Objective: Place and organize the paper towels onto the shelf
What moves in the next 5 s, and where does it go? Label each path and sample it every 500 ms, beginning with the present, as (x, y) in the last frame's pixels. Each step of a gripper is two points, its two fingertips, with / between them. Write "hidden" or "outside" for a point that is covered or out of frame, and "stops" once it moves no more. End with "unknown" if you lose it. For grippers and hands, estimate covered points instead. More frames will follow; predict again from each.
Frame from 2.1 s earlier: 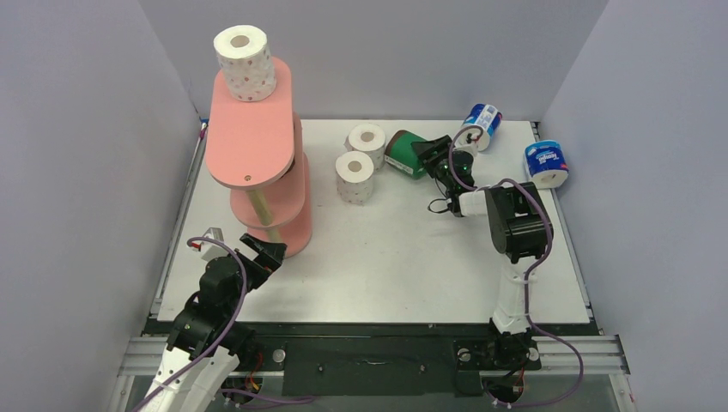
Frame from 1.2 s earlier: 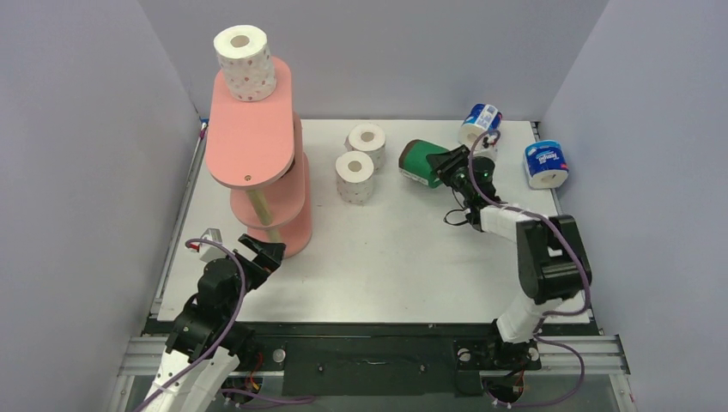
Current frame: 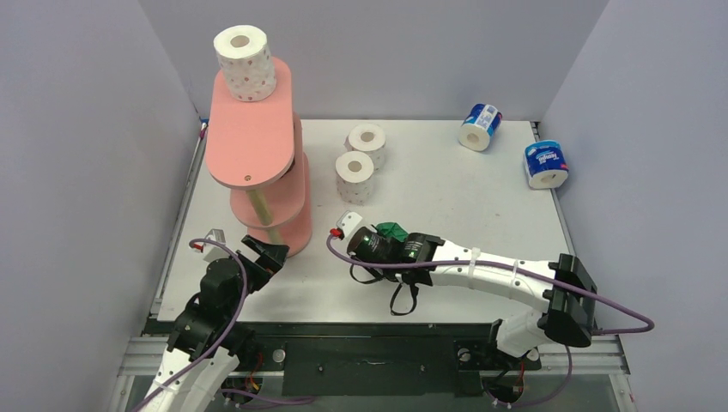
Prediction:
green wrapped paper roll: (387, 244) (382, 264) (382, 265) (382, 265) (382, 265) (382, 266) (381, 266) (366, 245) (346, 216) (326, 188) (311, 187)
robot's right gripper: (375, 262)/(382, 253) (369, 275)/(379, 259) (366, 245)/(394, 224) (401, 236)/(432, 237) (386, 254)/(414, 249) (386, 257)/(408, 252) (385, 261)/(401, 256) (386, 248)/(397, 245) (360, 186)/(371, 183) (335, 178)/(345, 176) (319, 179)/(330, 177)

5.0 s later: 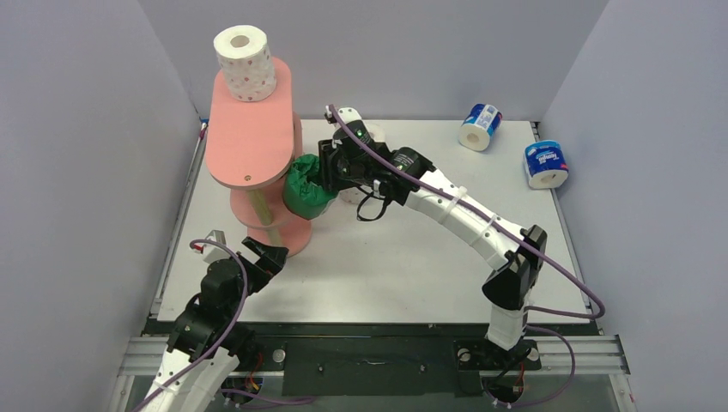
green wrapped paper roll: (309, 187) (299, 189) (292, 191) (288, 192) (287, 192) (286, 192) (286, 191) (285, 191) (284, 190) (280, 188) (274, 185)
robot's right gripper: (318, 179)/(329, 177) (306, 180)/(317, 177) (297, 178)/(310, 176) (285, 174)/(300, 173) (286, 178)/(306, 178) (290, 173)/(312, 173) (319, 189)/(341, 184) (314, 207)/(337, 188) (299, 207)/(319, 187) (289, 203)/(307, 183) (283, 198)/(300, 180)

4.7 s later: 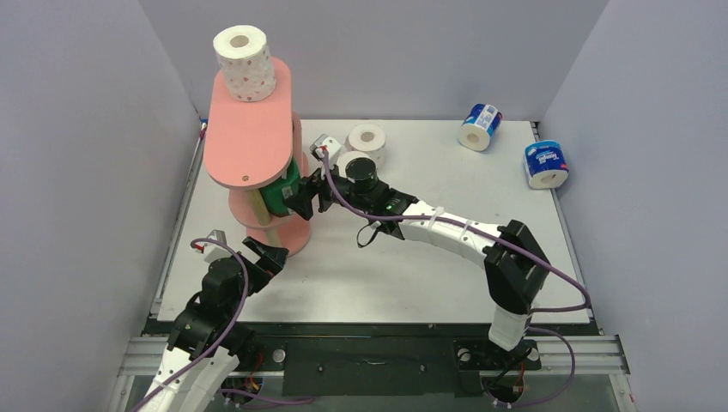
green wrapped paper roll: (276, 187) (272, 184) (270, 183) (271, 183) (272, 183) (271, 183) (267, 182) stops
robot's left gripper: (264, 268)/(285, 249) (264, 268)/(285, 249) (264, 268)/(285, 249) (264, 268)/(285, 249) (264, 268)/(285, 249) (263, 268)/(285, 249) (263, 268)/(285, 249) (263, 268)/(285, 249) (252, 265)/(274, 245) (225, 238)/(228, 233) (226, 224)/(234, 213)
robot's right gripper: (285, 201)/(303, 182) (278, 197)/(294, 181) (275, 197)/(291, 182) (275, 200)/(291, 183) (291, 184)/(299, 176) (287, 185)/(293, 180) (280, 183)/(286, 178) (277, 188)/(283, 183) (295, 191)/(304, 185) (321, 194)/(329, 188) (338, 204)/(346, 198)

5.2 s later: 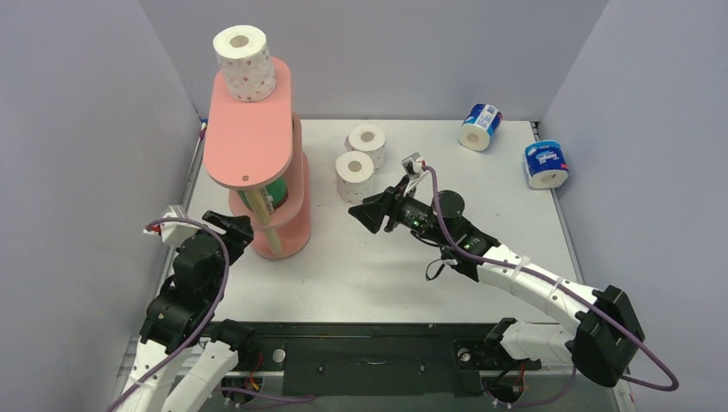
robot's left gripper: (229, 232)/(245, 217) (251, 245)/(271, 232) (294, 257)/(321, 255) (300, 263)/(333, 260) (300, 271)/(334, 268) (293, 277)/(326, 273) stops
robot's right gripper: (351, 208)/(363, 199) (382, 214)/(407, 215) (411, 214)/(437, 224) (418, 212)/(447, 226) (397, 181)/(426, 194) (365, 163)/(395, 172) (357, 170)/(384, 178) (356, 170)/(381, 178) (357, 170)/(376, 176) (358, 167)/(380, 175) (362, 166)/(377, 172)

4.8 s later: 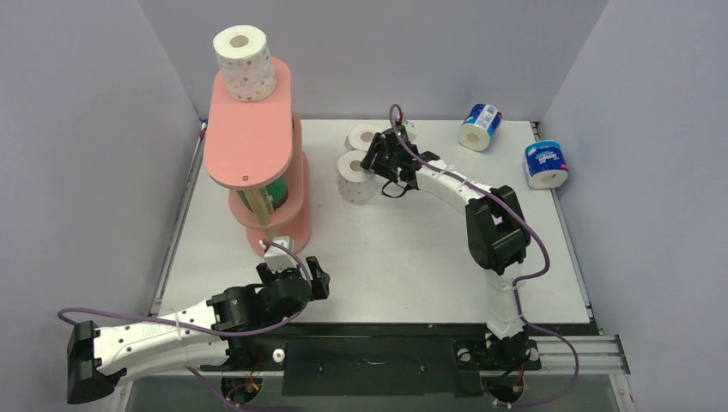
white dotted paper roll: (357, 178) (357, 178) (364, 183) (389, 211) (399, 239) stops
robot's left gripper: (294, 278)/(327, 275) (294, 279)/(327, 276) (294, 277)/(328, 274) (294, 274)/(328, 272) (297, 273)/(331, 272) (304, 266)/(339, 266) (319, 263)/(352, 265) (346, 248)/(379, 249) (364, 240)/(396, 240) (376, 229)/(406, 239) (406, 235)/(429, 253)
robot's right gripper: (362, 165)/(379, 172) (363, 167)/(374, 172) (371, 174)/(381, 178) (397, 197)/(408, 199) (409, 235)/(421, 236) (409, 224)/(445, 230) (423, 223)/(454, 232) (434, 220)/(466, 230) (439, 230)/(472, 239) (448, 230)/(482, 240) (462, 229)/(495, 242)

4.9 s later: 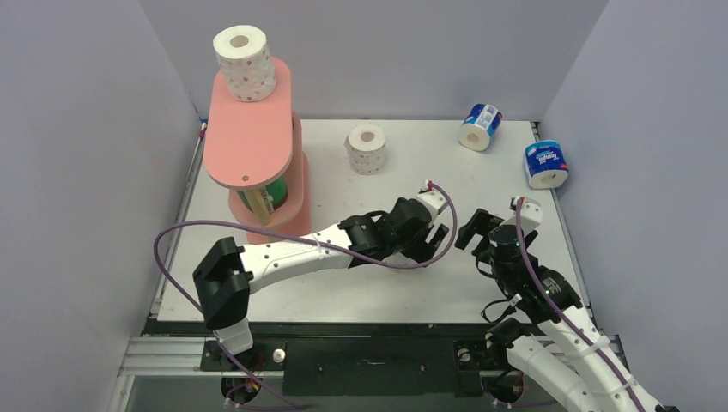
white dotted paper roll: (402, 244) (402, 244) (402, 244) (402, 244) (401, 244) (401, 244) (401, 239) (382, 198) (326, 139) (251, 111) (229, 109)
robot's left gripper: (408, 231)/(431, 249) (369, 224)/(396, 231) (362, 233)/(390, 228) (371, 237)/(397, 232) (375, 237)/(395, 234) (383, 235)/(393, 234) (385, 238)/(395, 237) (371, 188)/(381, 187) (297, 139)/(309, 136) (222, 119)/(235, 113) (201, 114)/(212, 107)

